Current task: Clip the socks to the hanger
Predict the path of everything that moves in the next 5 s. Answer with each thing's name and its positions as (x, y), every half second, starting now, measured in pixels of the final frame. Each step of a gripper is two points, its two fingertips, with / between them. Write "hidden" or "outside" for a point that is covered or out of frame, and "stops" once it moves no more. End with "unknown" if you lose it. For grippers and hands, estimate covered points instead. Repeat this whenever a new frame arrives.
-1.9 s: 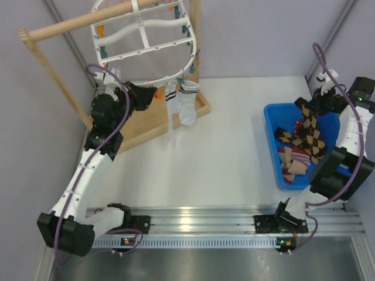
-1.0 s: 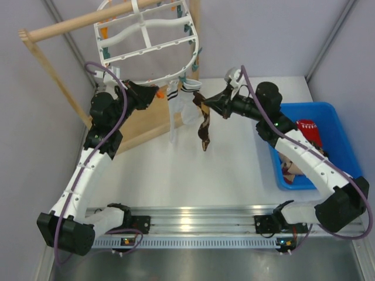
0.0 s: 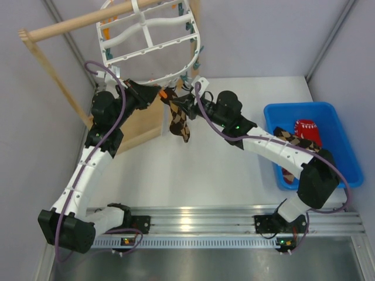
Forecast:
brown argyle sock: (178, 116) (172, 114) (180, 108) (195, 106) (186, 111) (184, 108) (183, 105) stops
white round clip hanger: (149, 35) (149, 35) (144, 36) (133, 43) (134, 40) (134, 40) (134, 40) (134, 40) (134, 40) (134, 40) (130, 39)
white sock with black stripes: (191, 101) (191, 101) (196, 97) (201, 82) (200, 83) stops
white sock with black stripes: (168, 106) (169, 105) (176, 104) (194, 96) stops
robot's left gripper: (159, 87)/(159, 87) (158, 88)/(160, 87) (153, 93)/(160, 92) (153, 97)/(159, 98) (152, 88)/(158, 89) (153, 87)/(158, 88) (153, 86)/(158, 87) (152, 86)/(158, 87) (153, 88)/(158, 89) (152, 92)/(158, 92) (160, 93)/(165, 95)
robot's right gripper: (173, 100)/(173, 100) (169, 97)/(169, 97) (180, 90)/(180, 90) (189, 87)/(189, 86) (187, 93)/(191, 88) (176, 98)/(180, 89) (167, 97)/(171, 88) (171, 93)/(173, 89) (171, 97)/(176, 88) (169, 94)/(172, 88) (169, 92)/(170, 90)

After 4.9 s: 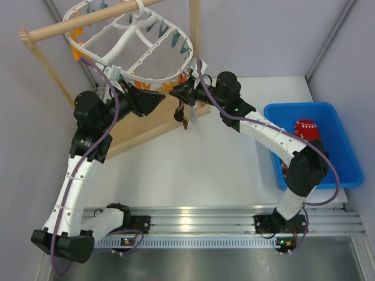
brown argyle sock: (182, 106) (181, 107) (178, 107) (180, 108) (180, 107) (176, 106) (177, 105) (176, 106) stops
brown argyle sock: (300, 143) (300, 143) (300, 143) (300, 143) (300, 143) (300, 143) (300, 143) (300, 143) (300, 143) (297, 137) (283, 99)
white round clip hanger: (129, 39) (136, 39) (137, 39) (138, 39) (138, 38) stops
robot's left gripper: (159, 92)/(164, 94) (158, 92)/(164, 93) (155, 88)/(164, 87) (156, 87)/(165, 85) (159, 84)/(166, 82) (161, 84)/(161, 84) stops
robot's right gripper: (170, 91)/(170, 89) (167, 94)/(168, 92) (166, 95)/(167, 93) (165, 94)/(166, 93) (165, 93)/(166, 91) (162, 100)/(168, 92) (205, 100)/(218, 84) (284, 116)/(296, 107) (281, 137)/(288, 129) (281, 135)/(281, 134) (299, 92)/(300, 92)

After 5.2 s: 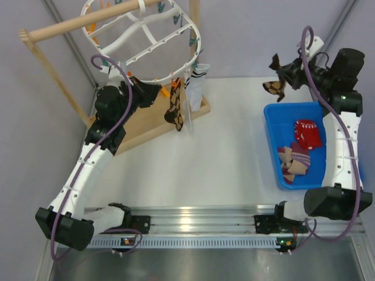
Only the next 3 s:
brown argyle sock: (174, 108) (175, 108) (174, 107) (174, 107) (175, 105) (181, 101) (193, 91)
brown argyle sock: (276, 81) (192, 139) (183, 127) (179, 120) (177, 116) (185, 112) (207, 100)
white round clip hanger: (141, 37) (141, 37) (141, 37) (141, 37) (141, 37) (138, 38) (134, 40)
white sock with black stripes: (197, 87) (197, 87) (197, 87) (197, 87) (198, 86) (198, 83) (196, 72)
white sock with black stripes: (187, 100) (188, 100) (188, 100) (188, 100) (189, 99) (193, 95) (195, 83)
robot's left gripper: (159, 86)/(159, 86) (160, 85)/(160, 85) (160, 86)/(160, 86) (160, 86)/(160, 86) (156, 87)/(163, 84) (145, 94)/(163, 95) (141, 111)/(161, 116)
robot's right gripper: (277, 70)/(278, 69) (192, 115)/(192, 115) (174, 109)/(174, 109) (171, 103)/(171, 102) (169, 99)/(170, 99) (182, 91)/(182, 91) (206, 80)/(208, 78)

